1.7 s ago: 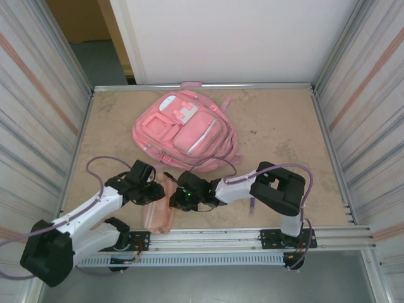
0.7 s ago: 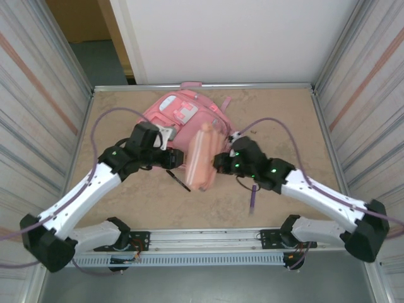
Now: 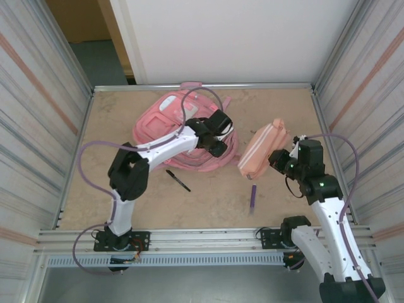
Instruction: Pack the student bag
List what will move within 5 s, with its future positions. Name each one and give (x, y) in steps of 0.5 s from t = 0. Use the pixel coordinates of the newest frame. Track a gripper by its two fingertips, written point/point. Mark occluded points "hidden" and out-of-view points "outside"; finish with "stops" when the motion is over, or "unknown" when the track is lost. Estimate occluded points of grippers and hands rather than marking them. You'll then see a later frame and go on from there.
pink backpack: (186, 131) (185, 130) (189, 133) (193, 138) (195, 139) (193, 137) (187, 135) (186, 134) (185, 134) (184, 134) (181, 133)
peach pencil case: (263, 149) (259, 152) (237, 148) (211, 141) hidden hidden hidden hidden hidden hidden hidden
robot's left gripper: (213, 141)/(222, 148) (210, 142)/(212, 143) (202, 119)/(202, 119) (202, 119)/(202, 119) (200, 118)/(200, 118) (195, 116)/(196, 116) (190, 116)/(192, 117) (173, 119)/(185, 119) (151, 137)/(161, 131) (148, 145)/(159, 137) (158, 140)/(158, 139)
robot's right gripper: (270, 156)/(270, 156) (266, 158)/(266, 158) (249, 158)/(249, 158) (220, 146)/(220, 146) (198, 133)/(198, 134) (183, 130)/(187, 135) (197, 130)/(202, 137) (228, 142)/(235, 148) (215, 151)/(224, 153) (205, 163)/(214, 164) (206, 158)/(215, 160)

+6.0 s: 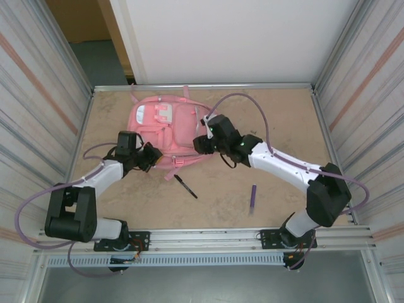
pink backpack: (174, 132) (176, 132) (177, 132) (179, 133) (178, 134) (177, 131) (177, 132) (172, 131) (174, 129) (172, 122) (170, 122)
robot's left gripper: (164, 154)/(164, 154) (167, 155)/(167, 155) (172, 153)/(172, 153) (168, 158)/(172, 151) (159, 164)/(165, 155) (157, 154)/(158, 152) (152, 154)/(152, 153) (146, 148)/(146, 148) (143, 144)/(144, 143) (139, 147)/(145, 139) (155, 162)/(162, 154)
robot's right gripper: (197, 142)/(206, 139) (175, 166)/(184, 166) (176, 165)/(184, 165) (176, 162)/(183, 162) (177, 165)/(183, 165) (175, 163)/(176, 163) (178, 166)/(179, 167) (195, 163)/(196, 164) (212, 159)/(212, 159) (210, 165)/(214, 165) (190, 162)/(196, 162)

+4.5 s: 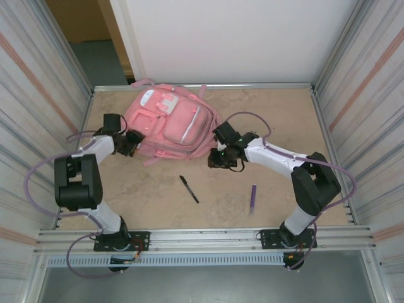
pink backpack: (172, 122) (170, 122) (170, 121) (173, 119) (172, 113) (172, 112) (172, 112) (172, 111) (172, 112) (172, 117) (174, 120)
robot's left gripper: (139, 147)/(145, 138) (155, 162)/(162, 154) (163, 158)/(170, 149) (167, 146)/(173, 137) (167, 141)/(170, 136) (168, 136)/(169, 135) (171, 143)/(177, 134) (177, 139)/(181, 132) (179, 133)/(179, 132) (179, 138)/(180, 137) (183, 141)/(183, 141)
robot's right gripper: (210, 165)/(214, 165) (190, 162)/(196, 162) (186, 162)/(192, 164) (189, 166)/(194, 167) (190, 164)/(196, 165) (187, 156)/(194, 157) (196, 152)/(204, 155) (201, 151)/(209, 153) (199, 155)/(208, 157) (195, 145)/(205, 147) (190, 145)/(200, 148)

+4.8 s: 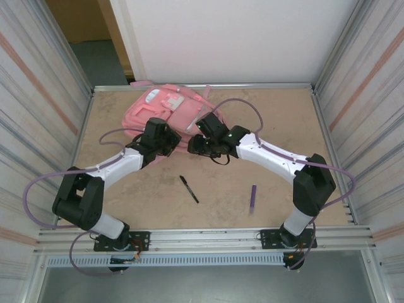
pink backpack: (174, 119) (175, 123) (176, 125) (177, 126) (179, 128) (189, 128) (192, 130) (192, 131) (193, 133) stops
black pen: (189, 189) (189, 189) (189, 189) (189, 189) (189, 189) (189, 189) (189, 189) (189, 189) (188, 189) (183, 195) (181, 196)
robot's left gripper: (181, 137)/(182, 137) (182, 142)/(182, 141) (183, 144)/(183, 143) (181, 146)/(181, 145) (172, 147)/(173, 147) (165, 138)/(169, 132) (162, 153)/(168, 146) (177, 156)/(182, 150) (175, 152)/(175, 152) (157, 146)/(157, 146) (154, 138)/(156, 134)
robot's right gripper: (191, 149)/(201, 151) (191, 147)/(201, 149) (192, 149)/(197, 150) (196, 151)/(196, 151) (209, 146)/(210, 146) (208, 149)/(208, 149) (195, 158)/(195, 158) (188, 160)/(189, 160) (194, 158)/(194, 158) (217, 153)/(218, 153) (213, 152)/(214, 152)

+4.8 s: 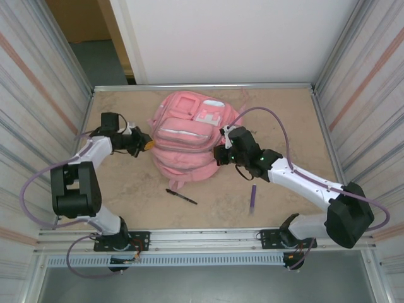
robot's left gripper: (154, 141)/(154, 141) (149, 142)/(152, 136) (158, 153)/(162, 147) (161, 151)/(161, 151) (160, 151)/(160, 151) (162, 153)/(163, 153) (165, 155)/(165, 155) (166, 156)/(167, 156) (167, 157)/(167, 156) (170, 157)/(170, 157) (171, 157)/(171, 157)
robot's right gripper: (215, 150)/(215, 150) (203, 153)/(203, 153) (186, 157)/(186, 157) (179, 160)/(179, 160) (201, 156)/(201, 156) (213, 151)/(220, 148) (195, 156)/(202, 151) (193, 163)/(199, 157) (191, 165)/(197, 159) (188, 168)/(192, 163) (187, 167)/(190, 163)

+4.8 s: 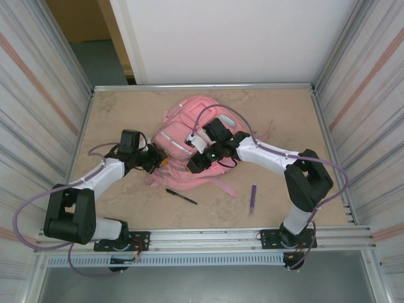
pink backpack: (196, 141) (200, 140) (204, 138) stops
robot's left gripper: (171, 157)/(171, 157) (172, 158)/(172, 157) (182, 161)/(185, 158) (182, 164)/(187, 160) (185, 161)/(191, 159) (187, 164)/(193, 163) (191, 168)/(196, 167) (189, 167)/(195, 167) (191, 168)/(195, 169) (192, 167)/(192, 168) (190, 158)/(190, 158)
robot's right gripper: (186, 169)/(190, 163) (188, 162)/(188, 162) (185, 166)/(187, 166) (202, 147)/(211, 147) (216, 143)/(226, 143) (226, 141)/(236, 140) (227, 144)/(236, 143) (226, 147)/(236, 145) (225, 146)/(234, 144) (213, 152)/(224, 150) (194, 166)/(199, 154)

